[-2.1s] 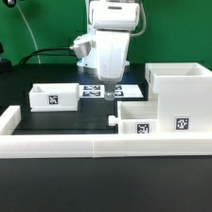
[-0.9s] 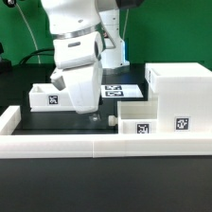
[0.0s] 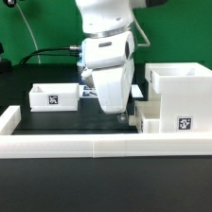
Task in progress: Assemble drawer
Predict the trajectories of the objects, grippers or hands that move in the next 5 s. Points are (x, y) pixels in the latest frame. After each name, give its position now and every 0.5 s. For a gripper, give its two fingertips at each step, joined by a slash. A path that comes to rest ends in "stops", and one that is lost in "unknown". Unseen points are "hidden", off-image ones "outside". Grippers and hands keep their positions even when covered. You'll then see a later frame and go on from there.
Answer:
small white drawer with knob: (162, 121) (169, 121) (173, 121) stops
gripper: (124, 119)/(127, 104) (134, 121)/(137, 105) (134, 121)/(139, 105) (105, 104)/(113, 90) (85, 89)/(96, 77) (83, 89)/(95, 77) (61, 85)/(84, 78) (58, 84)/(86, 78) (61, 90)/(89, 87) (64, 100)/(92, 97) (66, 101)/(84, 99)

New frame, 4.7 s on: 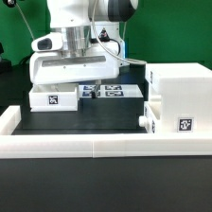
large white drawer with knob: (54, 97) (55, 97) (55, 97) (56, 97) (62, 87) (67, 83) (74, 87) (81, 88) (94, 91) (107, 94) (117, 97)
gripper: (62, 101)/(89, 99) (70, 100)/(80, 99) (74, 100)/(76, 100) (74, 100)/(76, 100) (86, 85)/(88, 85) (85, 84)/(87, 84) (87, 86)/(88, 86) (86, 87)/(87, 86) (98, 88)/(98, 87) (104, 91)/(104, 91) (114, 94)/(114, 93)

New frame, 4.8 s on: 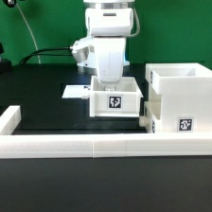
large white drawer with knob: (114, 96) (120, 97) (126, 97) (129, 98) (129, 99) (130, 99) (132, 99) (133, 100) (132, 100) (134, 100) (131, 105)
gripper: (108, 93)/(108, 92) (117, 94)/(117, 93) (121, 93)/(121, 93) (122, 94)/(122, 94) (125, 95)/(125, 94) (124, 95)/(124, 94) (127, 96)/(127, 95) (129, 96)/(129, 95) (125, 96)/(125, 96) (125, 96)/(125, 96) (121, 97)/(121, 96)

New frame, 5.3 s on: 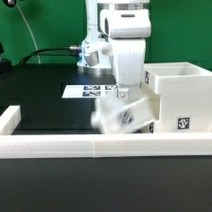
large white drawer with knob: (123, 113) (119, 114) (109, 124) (109, 124) (109, 124) (108, 123) (108, 122) (108, 120) (105, 104) (106, 103) (109, 100)
gripper: (121, 97)/(121, 96) (123, 91)/(120, 83) (112, 98)/(110, 87) (105, 103)/(104, 90) (102, 112)/(100, 99) (99, 125)/(96, 109) (98, 119)/(97, 114) (97, 115)/(97, 114) (94, 97)/(94, 96) (94, 97)/(94, 96) (100, 92)/(100, 91)

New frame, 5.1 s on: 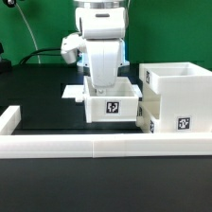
large white drawer with knob: (110, 99) (111, 100) (113, 100) (115, 100) (116, 100) (121, 100) (127, 100) (130, 100) stops
gripper: (100, 93)/(100, 92) (100, 94)/(100, 93) (102, 94)/(102, 94) (104, 96)/(104, 95) (106, 97)/(106, 96) (107, 97)/(107, 96) (117, 97)/(117, 96) (119, 97)/(119, 96) (120, 97)/(120, 96) (120, 97)/(119, 97) (118, 97)/(117, 97)

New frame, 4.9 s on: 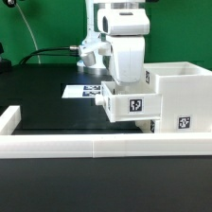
large white drawer with knob: (131, 101) (131, 101) (128, 101) (131, 101) (132, 101) (131, 100) (130, 100) (128, 101) (128, 101) (134, 100) (137, 100)

